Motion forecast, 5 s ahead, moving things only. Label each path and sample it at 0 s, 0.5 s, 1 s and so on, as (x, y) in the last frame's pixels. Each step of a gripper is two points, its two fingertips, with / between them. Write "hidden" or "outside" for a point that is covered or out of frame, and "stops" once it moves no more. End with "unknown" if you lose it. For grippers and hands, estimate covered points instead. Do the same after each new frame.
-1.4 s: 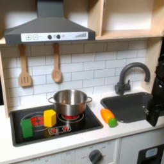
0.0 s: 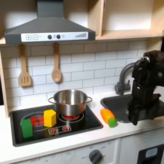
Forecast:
gripper: (134, 122)/(148, 116) (123, 117)/(136, 112) (111, 115)/(125, 110) (107, 115)/(120, 110) (106, 114)/(120, 110) (106, 114)/(120, 110) (105, 116)/(119, 112) (103, 119)/(117, 115) (104, 120)/(117, 116) (104, 118)/(116, 114) (100, 118)/(111, 115)

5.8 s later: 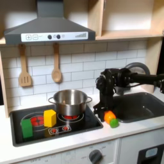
orange toy carrot: (110, 119) (107, 112) (103, 105) (95, 96) (82, 94) (77, 97) (77, 103) (75, 107) stops
steel pot with two handles: (70, 102) (70, 102) (70, 102) (70, 102) (70, 102) (72, 104) (74, 105) stops
gripper: (102, 119)/(111, 116) (100, 113)/(108, 110) (94, 106)/(103, 102) (87, 97)/(95, 94) (73, 94)/(80, 90) (66, 99)/(74, 95) (68, 104)/(78, 99) (68, 101)/(79, 96) (69, 98)/(80, 93) (82, 99)/(94, 94) (96, 106)/(108, 101)

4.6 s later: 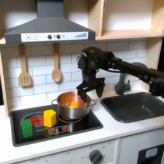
gripper: (85, 99)/(96, 94) (98, 108)/(111, 104) (107, 122)/(121, 117) (115, 131)/(129, 126) (116, 132)/(131, 127) stops

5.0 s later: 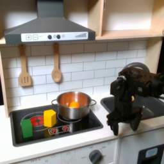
gripper: (116, 132)/(131, 127) (111, 131)/(126, 126) (100, 121)/(114, 117) (90, 105)/(104, 102) (86, 87)/(95, 85) (83, 75)/(83, 74) (77, 64)/(77, 64) (72, 56)/(72, 56) (65, 46)/(65, 46) (64, 45)/(64, 45) (66, 43)/(66, 43)

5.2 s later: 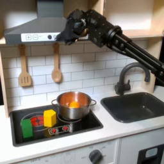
gripper: (65, 39)/(65, 39) (56, 32)/(56, 32) (54, 29)/(54, 29) (55, 32)/(55, 32) (60, 47)/(60, 47) (65, 54)/(65, 54) (78, 69)/(78, 69) (92, 83)/(92, 83) (107, 99)/(107, 99) (108, 105)/(113, 104) (101, 106)/(117, 103)

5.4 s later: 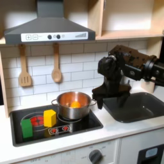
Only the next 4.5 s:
gripper: (101, 105)/(117, 103) (105, 104)/(121, 104) (108, 106)/(124, 106) (115, 107)/(130, 105) (118, 109)/(134, 107) (118, 110)/(134, 108) (118, 110)/(134, 108) (109, 107)/(124, 105) (93, 101)/(107, 99) (79, 97)/(92, 95)

